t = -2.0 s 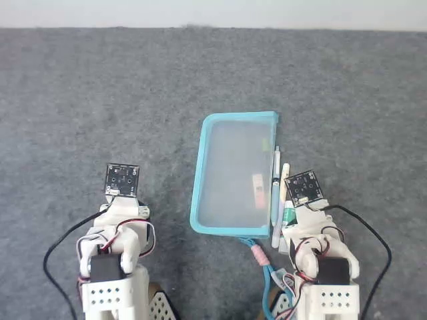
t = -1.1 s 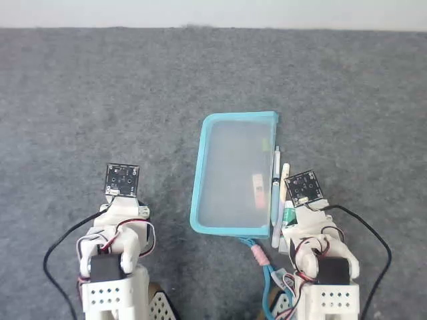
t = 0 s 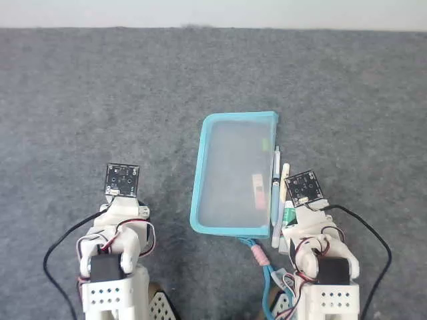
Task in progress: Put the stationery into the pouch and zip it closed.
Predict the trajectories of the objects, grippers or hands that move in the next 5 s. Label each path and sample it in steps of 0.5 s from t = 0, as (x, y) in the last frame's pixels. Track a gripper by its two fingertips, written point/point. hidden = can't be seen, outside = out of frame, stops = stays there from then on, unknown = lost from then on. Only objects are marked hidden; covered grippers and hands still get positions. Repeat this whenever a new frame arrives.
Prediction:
translucent blue zipper pouch: (234, 174) (234, 174) (231, 174) (217, 175) (210, 175) (210, 175) (210, 175) (210, 175) (210, 175) (210, 175) (204, 159)
right gripper: (296, 207)/(300, 205) (291, 213)/(296, 210) (261, 227)/(271, 218) (255, 206)/(266, 197) (258, 203)/(270, 196) (252, 229)/(264, 219) (248, 241)/(260, 230) (246, 244)/(257, 232) (244, 245)/(254, 235) (245, 241)/(250, 236) (243, 218)/(247, 215)

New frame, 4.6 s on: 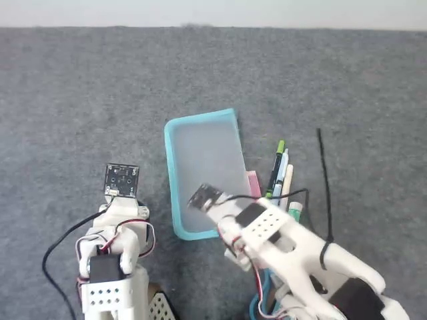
translucent blue zipper pouch: (209, 175) (203, 156) (197, 137) (193, 125) (192, 125) (191, 125) (192, 125) (199, 124) (204, 121) (196, 121) (191, 124)
left gripper: (132, 198)/(137, 199) (132, 198)/(137, 199) (132, 198)/(137, 199) (132, 198)/(137, 199) (132, 198)/(137, 199) (132, 198)/(137, 199) (132, 198)/(137, 199) (123, 194)/(134, 195) (125, 184)/(145, 188) (164, 173)/(184, 180) (187, 159)/(208, 168)
right gripper: (245, 240)/(250, 236) (242, 213)/(247, 209) (239, 186)/(244, 183) (236, 170)/(241, 168) (233, 172)/(238, 170) (230, 174)/(234, 172) (237, 174)/(242, 172) (254, 157)/(258, 155) (256, 152)/(260, 149) (242, 161)/(247, 158) (231, 174)/(236, 170)

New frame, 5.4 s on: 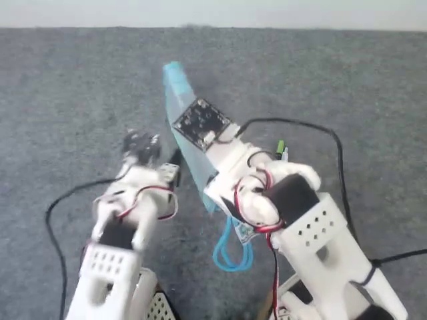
translucent blue zipper pouch: (197, 135) (192, 136) (184, 148) (175, 160) (171, 168) (187, 161) (198, 160) (201, 157) (208, 149) (226, 156) (228, 185)
left gripper: (157, 141)/(179, 148) (130, 141)/(151, 141) (134, 143)/(154, 143) (138, 145)/(157, 145) (146, 148)/(169, 149) (154, 164)/(173, 167) (180, 172)/(197, 179) (185, 177)/(201, 187) (178, 173)/(194, 181) (146, 159)/(165, 161) (136, 154)/(163, 159)
right gripper: (228, 195)/(233, 191) (213, 209)/(218, 205) (221, 203)/(226, 198) (229, 196)/(234, 192) (237, 183)/(242, 179) (252, 161)/(256, 157) (263, 158)/(268, 155) (267, 140)/(272, 138) (272, 139)/(277, 137) (276, 156)/(285, 150) (243, 169)/(264, 155)

